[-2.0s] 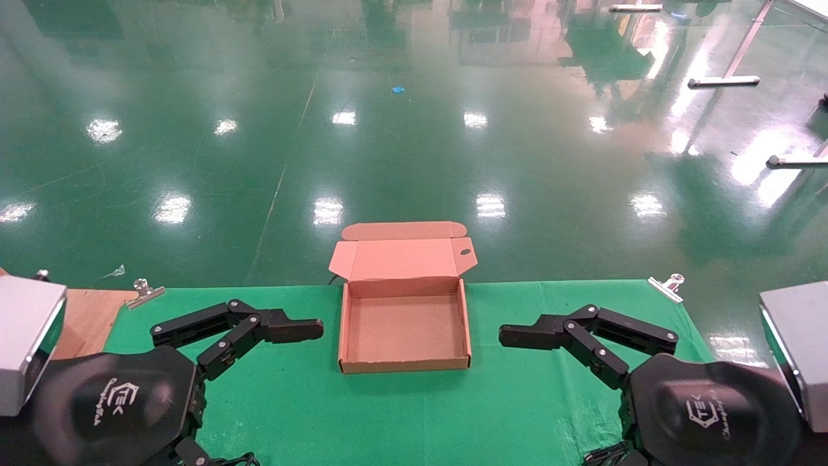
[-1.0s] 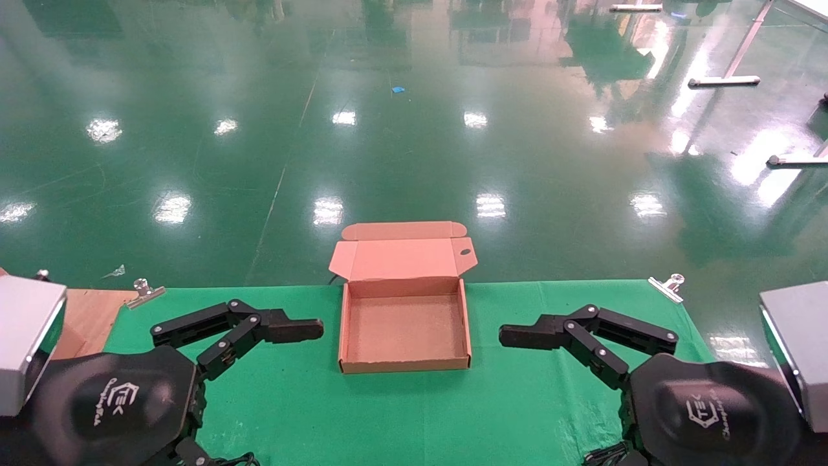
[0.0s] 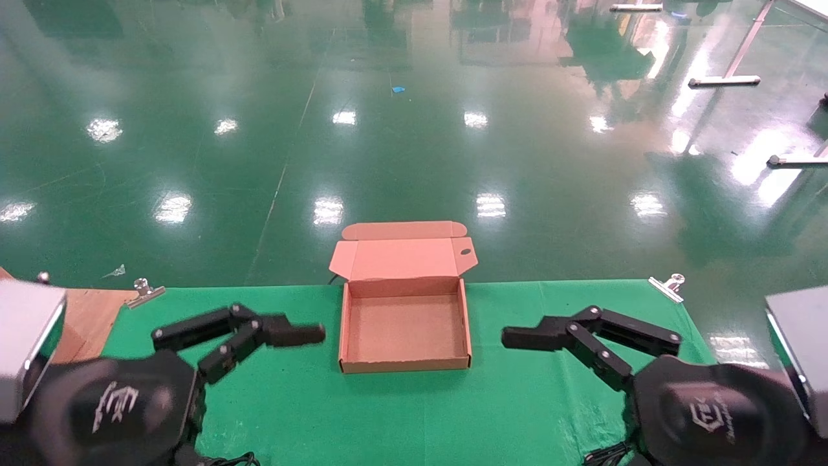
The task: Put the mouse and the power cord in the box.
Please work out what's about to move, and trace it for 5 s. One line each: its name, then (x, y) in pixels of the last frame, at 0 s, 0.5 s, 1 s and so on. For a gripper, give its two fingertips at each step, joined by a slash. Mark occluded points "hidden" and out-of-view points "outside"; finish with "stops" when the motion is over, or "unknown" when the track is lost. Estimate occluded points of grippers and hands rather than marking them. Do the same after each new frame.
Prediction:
robot's left gripper: (310, 465)/(313, 352) (266, 462)/(279, 384) (192, 464)/(215, 403) outside/(208, 415) outside/(202, 423) outside/(210, 454) outside/(208, 450) outside/(208, 452) outside/(203, 444) outside/(197, 435) outside/(197, 444)
robot's right gripper: outside/(510, 383) (601, 447)/(574, 376) (653, 451)/(615, 395) outside/(617, 422) outside/(612, 418) outside/(620, 419) outside/(632, 435) outside/(658, 449) outside/(654, 425) outside/(645, 414) outside/(639, 443)

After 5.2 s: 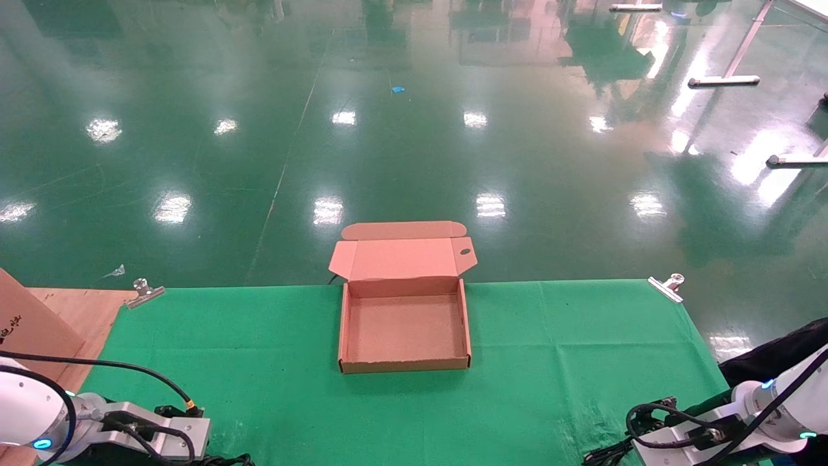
black wired mouse: (715, 453) (717, 454) (722, 457) (661, 424) (600, 392) (540, 356) (483, 312) (475, 291) (488, 277) (511, 302) (486, 298)
bundled black power cord: (211, 462) (207, 463) (204, 463) (219, 434) (234, 404) (264, 357) (322, 274) (365, 261) (406, 261) (413, 263) (397, 268)
robot's left gripper: outside/(197, 448) outside/(192, 461) outside outside (202, 455)/(206, 445) (244, 360)/(247, 351) (297, 278)/(300, 270) (332, 251)/(334, 244) (373, 249)/(374, 242) (383, 257)/(384, 249) (383, 263)/(385, 241)
robot's right gripper: outside/(640, 448) outside/(649, 452) (663, 451)/(659, 444) (669, 446)/(667, 444) (647, 398)/(646, 395) (576, 309)/(575, 306) (502, 253)/(501, 250) (495, 226)/(494, 224) (520, 237)/(519, 234) (517, 252)/(516, 250) (502, 265)/(501, 262)

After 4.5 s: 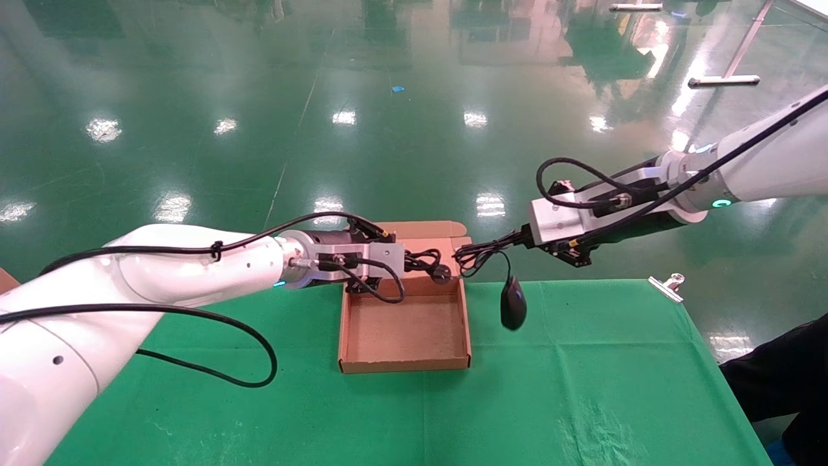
black wired mouse: (511, 302) (486, 298) (460, 294) (450, 301) (447, 323) (441, 331) (435, 331) (433, 325) stops
bundled black power cord: (413, 263) (397, 268) (381, 272) (375, 276) stops
robot's left gripper: (383, 257)/(384, 249) (383, 263)/(385, 241) (368, 253)/(368, 215) (340, 234)/(335, 189) (318, 223)/(309, 177) (301, 212)/(289, 164) (275, 215)/(263, 168) (273, 233)/(262, 187) (295, 236)/(281, 190) (323, 246)/(305, 201) (350, 259)/(326, 213)
robot's right gripper: (517, 252)/(516, 250) (502, 265)/(501, 262) (482, 267)/(481, 265) (475, 280)/(474, 278) (474, 300)/(473, 298) (471, 315)/(470, 312) (456, 281)/(455, 279) (453, 262)/(452, 257) (455, 270)/(451, 251) (441, 300)/(440, 260) (429, 328)/(440, 273)

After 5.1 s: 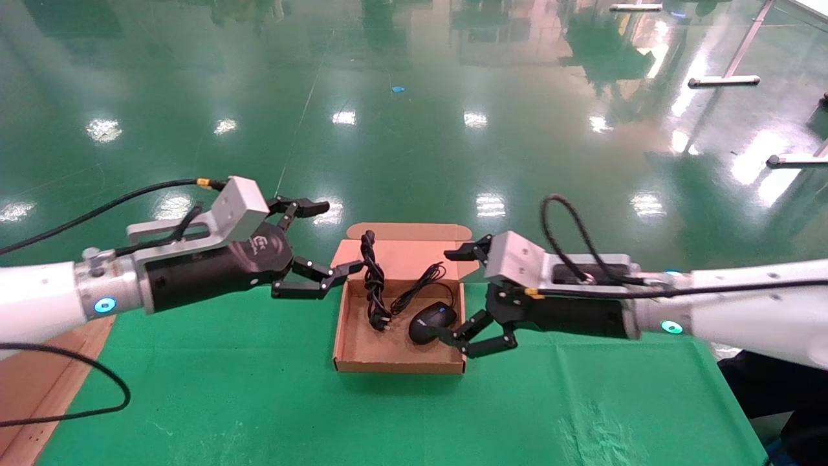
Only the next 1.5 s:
robot's left gripper: (352, 262)/(328, 215) (348, 294)/(326, 234) (322, 398)/(315, 302) outside/(307, 362)
robot's right gripper: (430, 332)/(442, 275) (447, 361)/(463, 292) (491, 447)/(497, 343) outside/(512, 382)

